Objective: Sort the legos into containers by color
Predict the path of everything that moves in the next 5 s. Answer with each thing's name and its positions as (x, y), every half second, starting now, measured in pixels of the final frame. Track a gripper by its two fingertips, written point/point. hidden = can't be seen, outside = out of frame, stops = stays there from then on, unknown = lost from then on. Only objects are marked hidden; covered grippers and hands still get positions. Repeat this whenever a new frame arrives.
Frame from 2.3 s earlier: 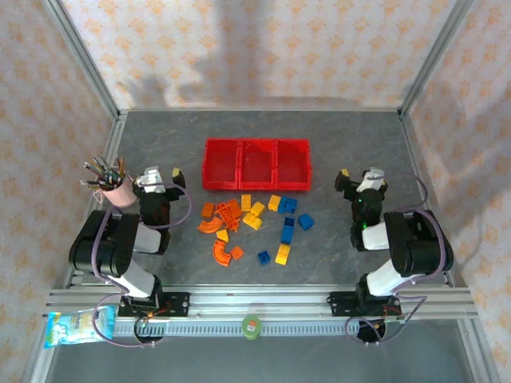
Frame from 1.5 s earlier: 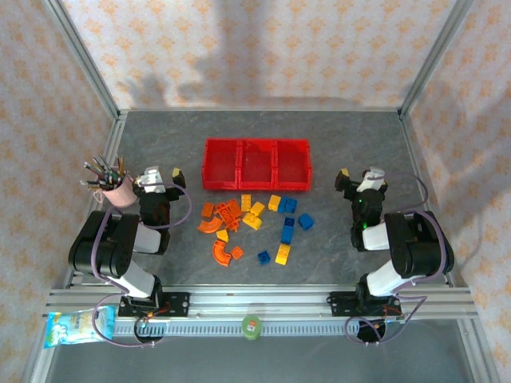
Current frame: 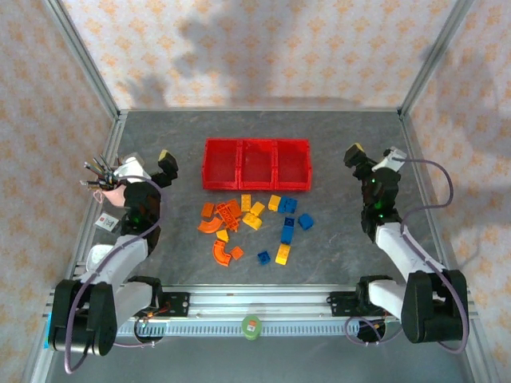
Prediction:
robot's left gripper: (136, 162)/(163, 152) (148, 175)/(170, 161) (182, 203)/(207, 192) (192, 214)/(214, 208) (193, 211)/(213, 207) (182, 211)/(199, 205) (188, 214)/(201, 209) (191, 211)/(198, 209) (210, 159)/(217, 158) (219, 157)/(230, 156) (215, 158)/(227, 157)
robot's right gripper: (357, 146)/(381, 159) (322, 158)/(343, 170) (271, 193)/(295, 196) (254, 202)/(279, 203) (253, 201)/(278, 202) (252, 198)/(277, 199) (252, 198)/(277, 199) (250, 194)/(276, 196) (256, 174)/(281, 178) (260, 171)/(286, 175) (259, 172)/(285, 175)

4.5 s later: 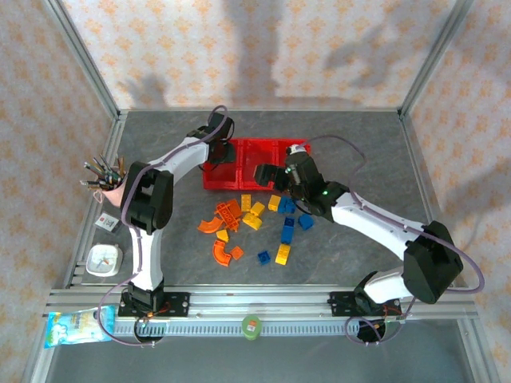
orange lego chassis: (228, 217) (228, 217) (228, 217) (228, 217) (228, 217) (226, 216) (224, 216) (223, 216) (224, 204) (224, 184) (223, 162)
robot's left gripper: (219, 157)/(230, 156) (215, 158)/(227, 157) (203, 188)/(215, 186) (218, 212)/(230, 208) (217, 215)/(230, 211) (220, 213)/(231, 209) (218, 213)/(228, 209) (218, 212)/(227, 210) (217, 203)/(226, 201) (213, 155)/(222, 153) (214, 153)/(223, 153)
robot's right gripper: (260, 171)/(286, 175) (259, 172)/(285, 175) (249, 190)/(275, 189) (255, 206)/(281, 205) (255, 205)/(281, 204) (255, 204)/(281, 204) (255, 204)/(281, 204) (255, 204)/(281, 203) (256, 200)/(282, 201) (261, 179)/(286, 182) (260, 176)/(286, 179)

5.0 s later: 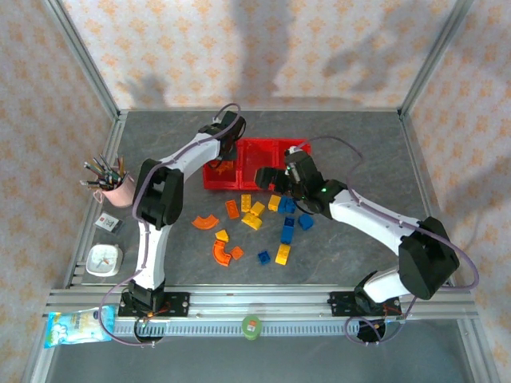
curved orange piece: (205, 223) (205, 223) (205, 223) (205, 223) (205, 223) (205, 223) (206, 223) (204, 221) (208, 179) (220, 155) (223, 160)
robot's left gripper: (214, 153)/(223, 153) (212, 150)/(225, 150) (199, 178)/(214, 176) (193, 220)/(212, 212) (187, 224)/(197, 214) (190, 229)/(197, 221) (194, 227)/(197, 223) (194, 222)/(194, 222) (197, 174)/(197, 174) (214, 144)/(214, 144) (213, 147)/(219, 147)
robot's right gripper: (260, 176)/(286, 180) (259, 172)/(285, 176) (257, 185)/(283, 185) (254, 201)/(280, 200) (254, 201)/(280, 200) (254, 201)/(280, 200) (254, 202)/(279, 201) (253, 202)/(279, 201) (254, 185)/(280, 187) (258, 179)/(283, 183) (258, 178)/(283, 182)

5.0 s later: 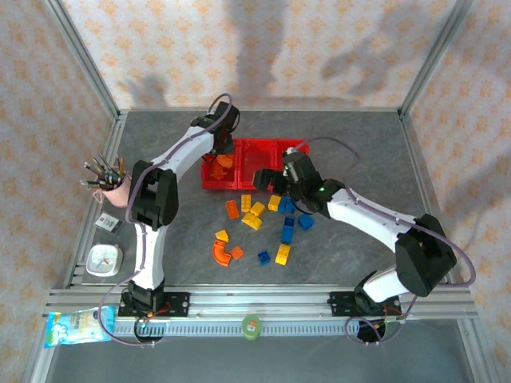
rectangular orange brick: (232, 209) (232, 209) (232, 209) (232, 209) (231, 210) (228, 209) (225, 183) (221, 166) (219, 169) stops
robot's left gripper: (213, 148)/(219, 148) (203, 155)/(213, 154) (211, 200)/(229, 195) (218, 207)/(236, 201) (220, 209)/(233, 205) (222, 208)/(230, 206) (220, 181)/(228, 179) (214, 152)/(223, 151) (210, 150)/(223, 148) (197, 175)/(212, 171) (197, 227)/(214, 222)
robot's right gripper: (258, 178)/(284, 182) (258, 181)/(284, 184) (260, 201)/(285, 202) (260, 199)/(285, 200) (260, 198)/(285, 199) (260, 198)/(286, 199) (256, 184)/(282, 186) (259, 179)/(284, 182) (258, 175)/(284, 178) (257, 186)/(283, 187) (252, 218)/(278, 213)

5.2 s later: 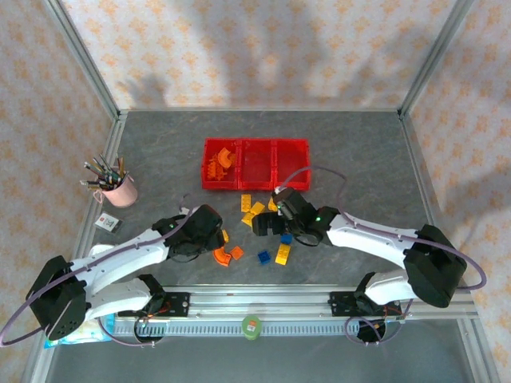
curved orange piece: (220, 254) (220, 254) (220, 255) (219, 232) (219, 210) (220, 169) (224, 162) stops
robot's left gripper: (200, 244)/(217, 239) (207, 253)/(227, 248) (210, 252)/(224, 249) (214, 249)/(222, 247) (214, 217)/(222, 215) (205, 167)/(212, 164) (212, 155)/(224, 154) (207, 149)/(223, 147) (210, 190)/(229, 189) (225, 232)/(246, 232) (233, 245)/(253, 246)
robot's right gripper: (257, 224)/(282, 220) (258, 219)/(284, 215) (259, 218)/(285, 215) (260, 217)/(286, 214) (261, 202)/(287, 202) (260, 188)/(285, 191) (261, 187)/(287, 190) (263, 186)/(289, 189) (268, 198)/(293, 200) (276, 225)/(301, 226) (278, 223)/(302, 224)

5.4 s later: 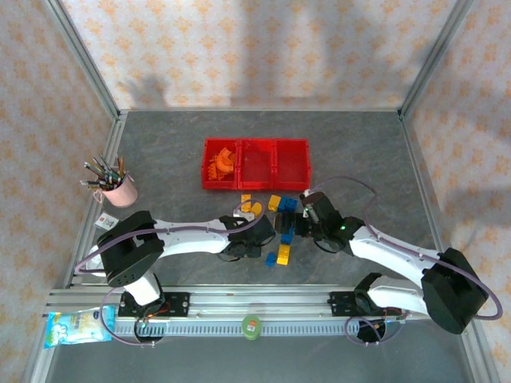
robot's left gripper: (239, 247)/(254, 247) (240, 247)/(250, 247) (233, 216)/(243, 215) (213, 160)/(223, 157) (213, 152)/(227, 149) (204, 174)/(223, 171) (205, 233)/(227, 228) (213, 237)/(230, 231) (218, 233)/(228, 230) (228, 202)/(237, 200) (243, 152)/(252, 150)
robot's right gripper: (279, 222)/(303, 223) (279, 222)/(303, 223) (273, 205)/(297, 207) (266, 195)/(291, 199) (265, 190)/(290, 196) (264, 196)/(290, 198) (264, 220)/(289, 219) (265, 219)/(290, 218) (265, 218)/(290, 217) (270, 201)/(295, 204) (282, 182)/(306, 190)

